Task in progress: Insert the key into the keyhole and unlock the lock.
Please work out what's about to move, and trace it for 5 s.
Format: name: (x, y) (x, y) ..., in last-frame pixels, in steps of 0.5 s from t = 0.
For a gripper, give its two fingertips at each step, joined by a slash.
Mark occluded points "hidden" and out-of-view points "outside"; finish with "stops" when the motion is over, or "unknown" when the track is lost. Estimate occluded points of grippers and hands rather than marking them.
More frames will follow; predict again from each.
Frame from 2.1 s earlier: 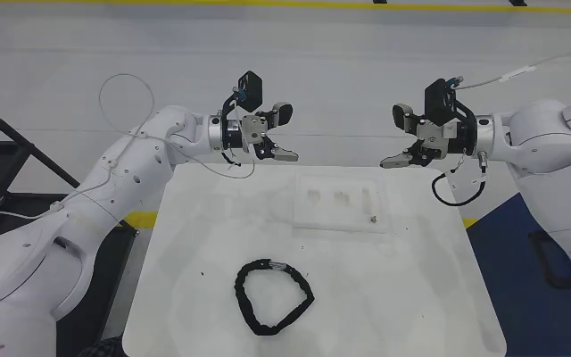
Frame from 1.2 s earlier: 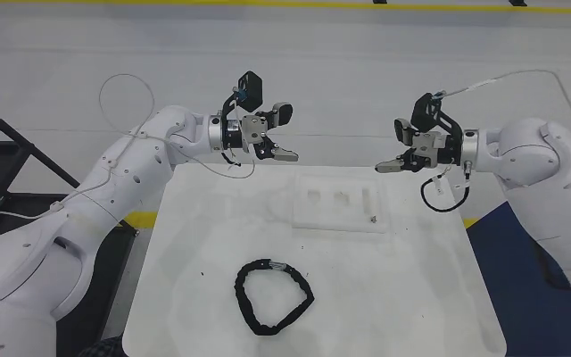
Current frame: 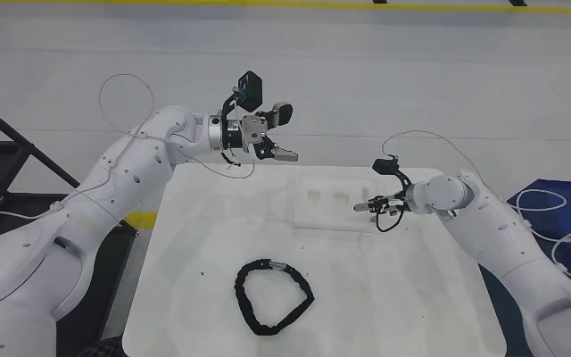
small silver key: (373, 219) (373, 219) hidden hidden hidden hidden hidden hidden (367, 203) (361, 197) (372, 188)
white foam block: (340, 203) (340, 203) (340, 203) (340, 203) (339, 203) (337, 203) (334, 206) (331, 211) (328, 216) stops
robot's right gripper: (353, 208)/(385, 207) (352, 211)/(384, 210) (346, 217)/(380, 213) (346, 224)/(380, 219) (360, 221)/(373, 220) (365, 222)/(371, 222) (368, 222)/(369, 222) (372, 214)/(373, 214) (366, 203)/(367, 203) (362, 198)/(362, 198) (372, 190)/(372, 190)

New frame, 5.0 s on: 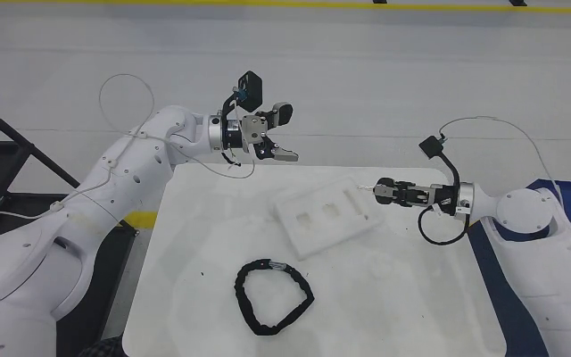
small silver key: (372, 188) (372, 188) (372, 188) (372, 188) (372, 188) (372, 188) (372, 188) (372, 188) (372, 188) (367, 197) (354, 212)
black fabric-covered chain lock: (273, 296) (273, 296) (273, 296) (273, 296) (273, 296) (273, 296) (273, 296) (273, 296) (275, 294) (274, 286) (267, 266)
robot's left gripper: (291, 109)/(297, 159) (293, 111)/(299, 162) (287, 167)/(286, 220) (279, 219)/(264, 270) (278, 233)/(262, 282) (284, 236)/(269, 286) (280, 241)/(265, 290) (282, 244)/(271, 284) (282, 258)/(282, 259) (286, 257)/(286, 259) (266, 233)/(266, 235)
robot's right gripper: (372, 190)/(372, 190) (372, 190)/(372, 190) (372, 190)/(372, 190) (372, 190)/(372, 190) (372, 190)/(372, 190) (372, 190)/(372, 190) (372, 190)/(372, 190) (372, 190)/(372, 190) (372, 190)/(372, 190) (372, 190)/(372, 190) (354, 217)/(354, 216)

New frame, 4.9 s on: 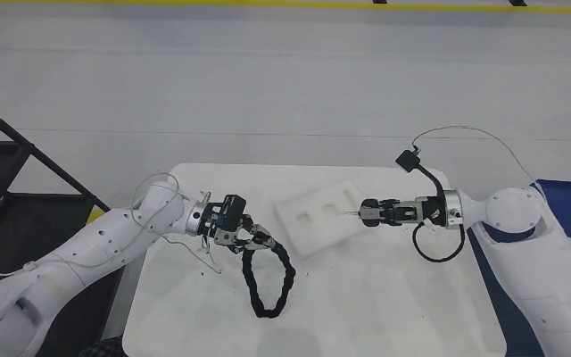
small silver key: (358, 213) (341, 204) (335, 193) (323, 198) (321, 188) (334, 176) (341, 178) (349, 189) (355, 196) (358, 199) (360, 201)
black fabric-covered chain lock: (269, 276) (260, 228) (258, 218) (260, 211) (272, 209) (284, 202) (292, 206) (307, 210) (318, 212) (321, 211) (324, 210)
robot's left gripper: (271, 241)/(271, 243) (262, 209)/(261, 211) (265, 195)/(266, 197) (267, 192)/(267, 193) (280, 183)/(279, 185) (296, 178)/(296, 180) (302, 182)/(302, 184) (321, 187)/(321, 189) (338, 185)/(337, 187) (342, 181)/(342, 183) (342, 183)/(342, 185)
robot's right gripper: (357, 214)/(357, 214) (341, 205)/(341, 204) (334, 193)/(334, 193) (329, 199)/(329, 199) (318, 190)/(318, 190) (337, 175)/(338, 174) (340, 178)/(341, 177) (347, 191)/(348, 191) (354, 199)/(355, 198) (356, 202)/(357, 201) (360, 203)/(361, 202)

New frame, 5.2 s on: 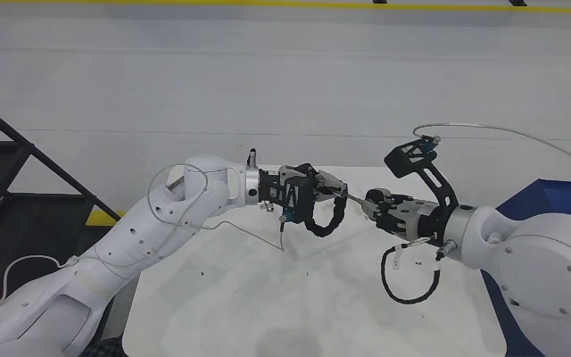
small silver key: (361, 202) (360, 203) (359, 202) (356, 201) (357, 204) (362, 217) (372, 225) (381, 226) (384, 227) (393, 219) (399, 214)
black fabric-covered chain lock: (326, 210) (325, 208) (324, 211) (325, 212) (327, 216) (329, 227) (335, 237) (345, 244) (352, 254) (358, 253) (363, 251)
robot's left gripper: (342, 185)/(341, 187) (343, 186)/(342, 188) (343, 187)/(343, 189) (344, 189)/(343, 191) (348, 193)/(348, 195) (349, 205)/(348, 207) (367, 224)/(366, 226) (368, 224)/(368, 226) (372, 232)/(372, 233) (381, 228)/(381, 230) (388, 223)/(387, 225)
robot's right gripper: (360, 204)/(361, 203) (358, 206)/(359, 205) (359, 204)/(360, 204) (355, 203)/(356, 202) (351, 203)/(353, 202) (350, 220)/(396, 177) (379, 248)/(413, 183) (383, 249)/(416, 183) (390, 243)/(423, 175) (396, 259)/(412, 188) (397, 270)/(403, 196)

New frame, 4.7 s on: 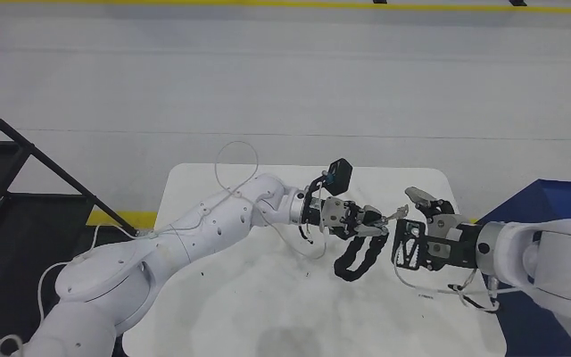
small silver key: (397, 214) (400, 214) (401, 218) (402, 224) (403, 228) (404, 231) (404, 234) (404, 238) (404, 237) (408, 235) (413, 234)
black fabric-covered chain lock: (361, 251) (365, 251) (364, 249) (363, 251) (363, 253) (365, 254) (364, 257) (366, 258) (367, 257) (370, 257) (373, 260)
robot's left gripper: (384, 225)/(384, 227) (390, 223)/(389, 225) (389, 228)/(389, 229) (391, 232)/(390, 234) (390, 232)/(389, 234) (391, 234)/(391, 236) (391, 237)/(391, 239) (392, 239)/(392, 241) (392, 240)/(392, 242) (395, 238)/(395, 240) (403, 238)/(403, 240)
robot's right gripper: (397, 264)/(409, 192) (397, 273)/(400, 200) (399, 268)/(404, 192) (393, 237)/(396, 215) (403, 244)/(406, 211) (405, 241)/(407, 218) (400, 235)/(400, 234) (398, 240)/(399, 239) (398, 242)/(401, 236) (415, 261)/(436, 208) (404, 272)/(422, 223)

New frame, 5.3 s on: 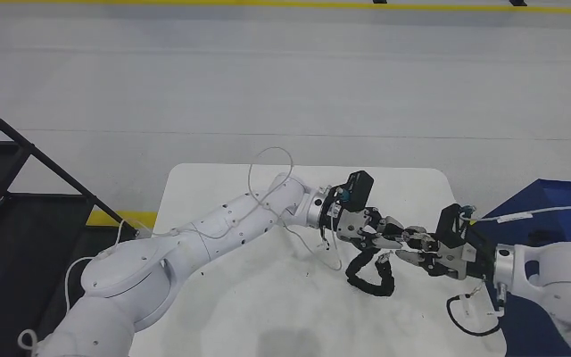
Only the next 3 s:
small silver key: (412, 235) (400, 253) (388, 270) (381, 280) (377, 286) stops
black fabric-covered chain lock: (373, 264) (364, 271) (354, 278) stops
robot's left gripper: (406, 239)/(406, 241) (389, 230)/(389, 232) (372, 264)/(372, 266) (379, 242)/(374, 282) (361, 164)/(359, 217) (314, 127)/(312, 184) (298, 121)/(298, 177)
robot's right gripper: (394, 257)/(402, 235) (416, 234)/(417, 234) (438, 223)/(444, 214) (431, 248)/(459, 193) (414, 243)/(429, 180) (397, 200)/(403, 145) (397, 179)/(403, 125)

